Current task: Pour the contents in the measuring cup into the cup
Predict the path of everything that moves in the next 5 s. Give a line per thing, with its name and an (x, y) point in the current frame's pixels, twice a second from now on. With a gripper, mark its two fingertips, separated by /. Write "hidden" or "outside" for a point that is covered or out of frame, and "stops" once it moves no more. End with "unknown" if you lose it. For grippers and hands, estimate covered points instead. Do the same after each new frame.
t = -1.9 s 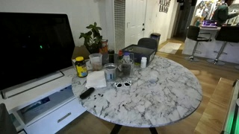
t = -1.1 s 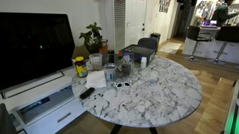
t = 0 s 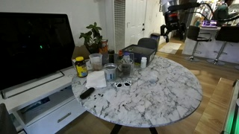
gripper: (182, 39)/(169, 42) (177, 49)/(164, 50) (176, 49)/(163, 50) (169, 63)/(157, 63) (163, 72)/(152, 71) (161, 75)/(151, 74) (157, 76)/(153, 76) (157, 77)/(154, 76) (158, 76)/(152, 75) (163, 74)/(152, 74) (165, 77)/(154, 76)

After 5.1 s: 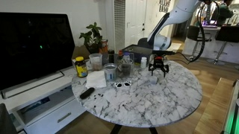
small translucent measuring cup: (153, 79) (153, 79) (153, 79) (154, 79) (154, 79) (153, 78) (151, 72) (149, 66) (142, 60) (134, 54) (129, 53)
gripper: (165, 77)/(154, 76) (162, 78)/(150, 76) (162, 79)/(151, 77) (160, 80)/(153, 79) (159, 80)/(154, 79) (158, 80)/(154, 79) (156, 77)/(153, 76) (152, 66)/(150, 66) (144, 56)/(142, 56) (137, 54)/(134, 53) (132, 52)/(129, 52)

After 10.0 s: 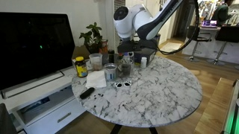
small translucent measuring cup: (131, 53) (130, 54) (130, 55) (129, 55) (131, 51) (134, 47) (139, 49) (147, 56) (147, 67) (144, 77) (142, 79)
gripper: (131, 49)/(129, 50) (129, 50)/(127, 50) (127, 48)/(125, 49) (128, 46)/(126, 46) (130, 46)/(127, 46) (135, 43)/(132, 43) (141, 47)/(138, 47) (147, 53)/(145, 53) (150, 65)/(147, 65) (146, 75)/(143, 75) (144, 78)/(141, 77)

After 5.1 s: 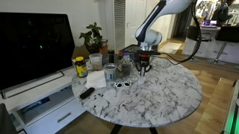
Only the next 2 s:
gripper: (144, 78)/(141, 77) (144, 77)/(141, 77) (148, 72)/(139, 71) (149, 58)/(138, 58) (153, 45)/(143, 47)

